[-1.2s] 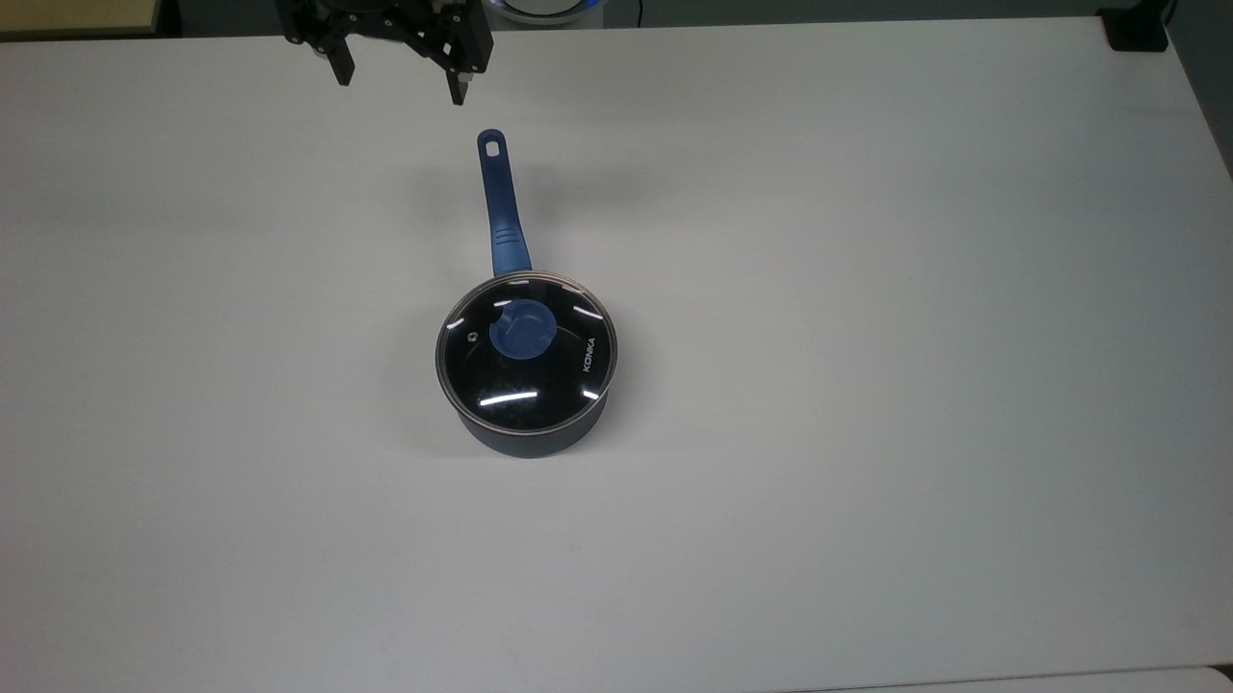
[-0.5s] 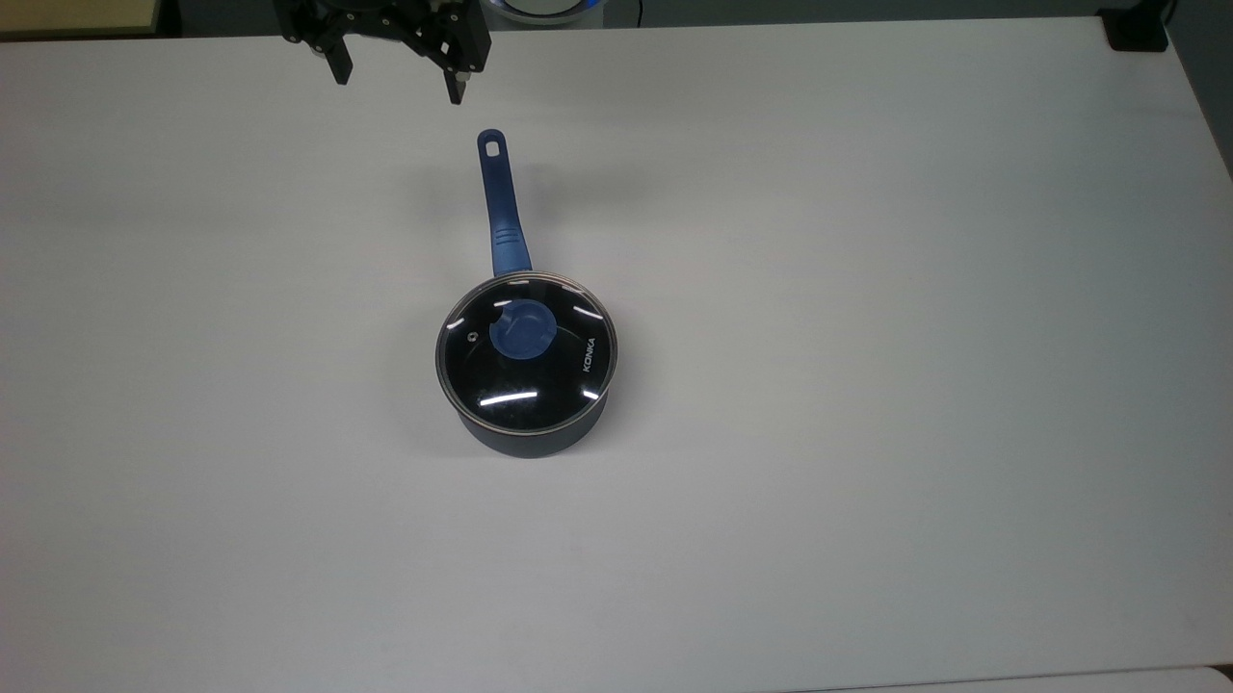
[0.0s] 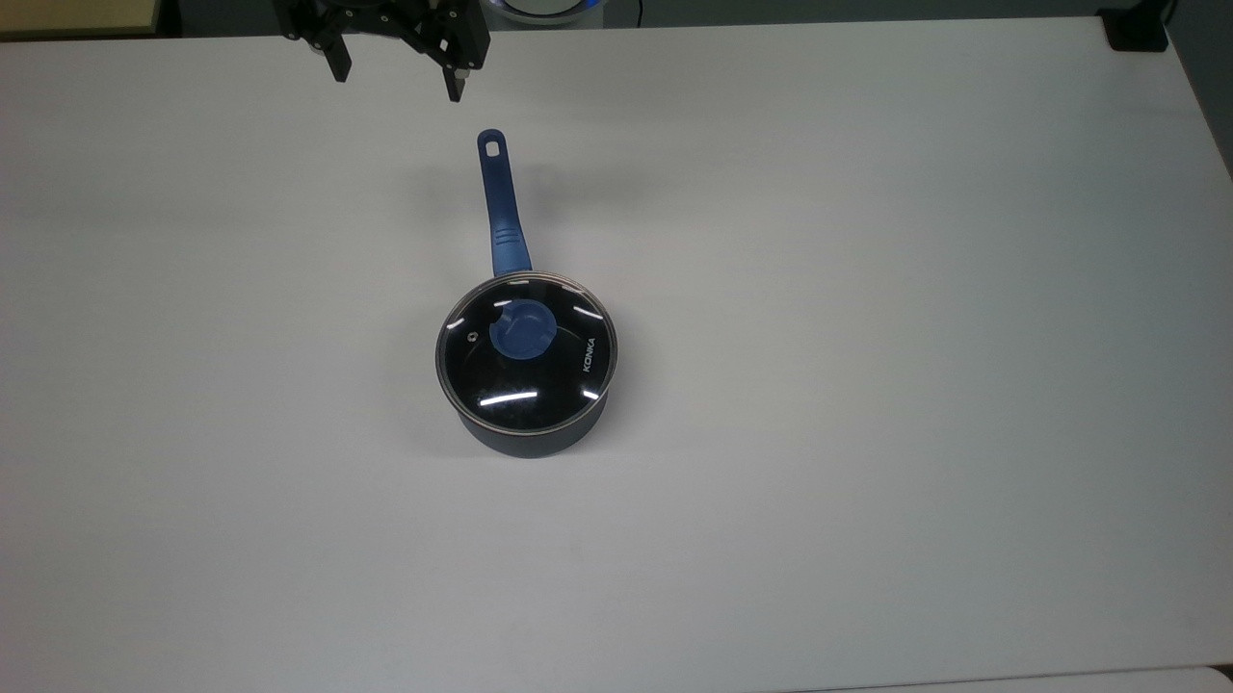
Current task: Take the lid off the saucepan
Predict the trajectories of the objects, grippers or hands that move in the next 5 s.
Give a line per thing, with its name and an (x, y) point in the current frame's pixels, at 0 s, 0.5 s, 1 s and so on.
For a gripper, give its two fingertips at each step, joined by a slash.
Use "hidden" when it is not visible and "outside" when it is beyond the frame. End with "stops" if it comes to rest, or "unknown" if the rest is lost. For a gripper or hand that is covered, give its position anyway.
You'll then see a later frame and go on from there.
glass lid with blue knob: (526, 350) (526, 350) (526, 350) (526, 350) (526, 350) (526, 350) (526, 350) (526, 350) (526, 350) (526, 354) (556, 351)
black two-finger gripper: (341, 79)/(455, 98) (341, 79)/(455, 98) (341, 79)/(455, 98) (330, 86)/(442, 106) (307, 106)/(416, 129) (321, 147)/(428, 176) (397, 225)/(494, 263) (450, 280)/(542, 320) (477, 309)/(564, 345) (490, 323)/(569, 351) (522, 321)/(593, 342)

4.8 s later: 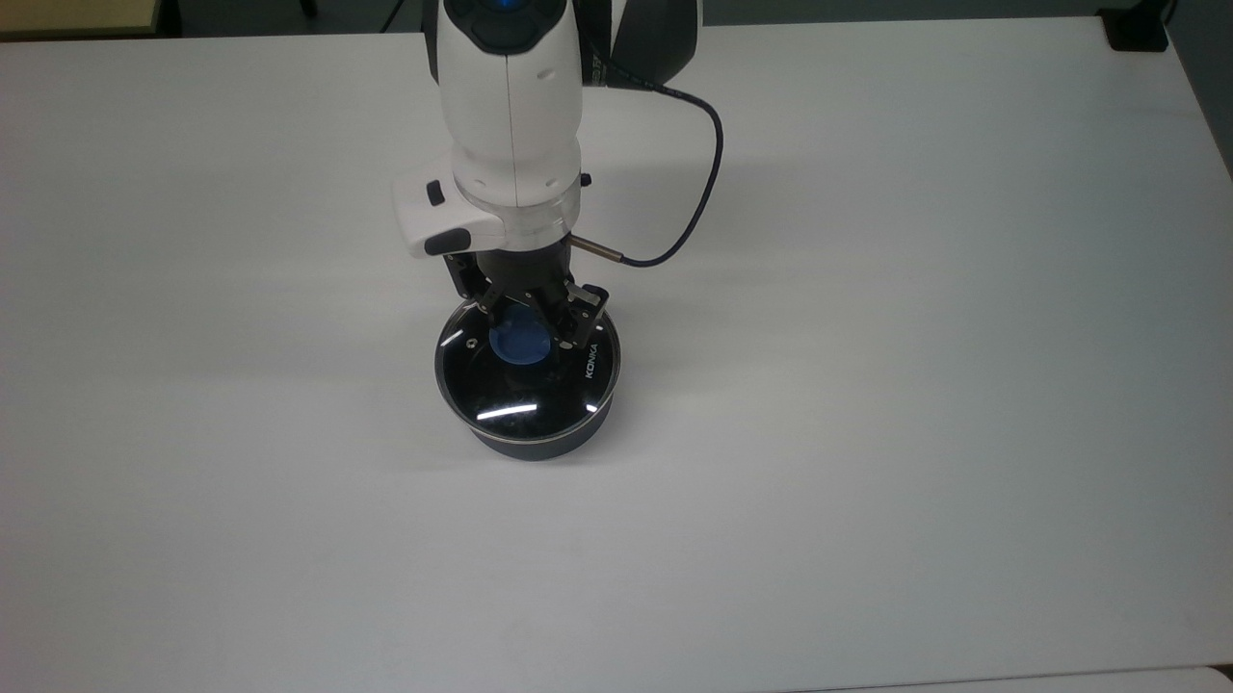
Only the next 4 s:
glass lid with blue knob: (526, 358) (611, 334) (743, 254) (777, 256) (787, 266) stops
black two-finger gripper: (491, 325)/(562, 346) (578, 308)/(648, 328) (713, 232)/(781, 245) (754, 237)/(817, 252) (764, 247)/(824, 261) (758, 253)/(823, 268) (730, 241)/(816, 265) (664, 190)/(765, 209) (487, 116)/(601, 125)

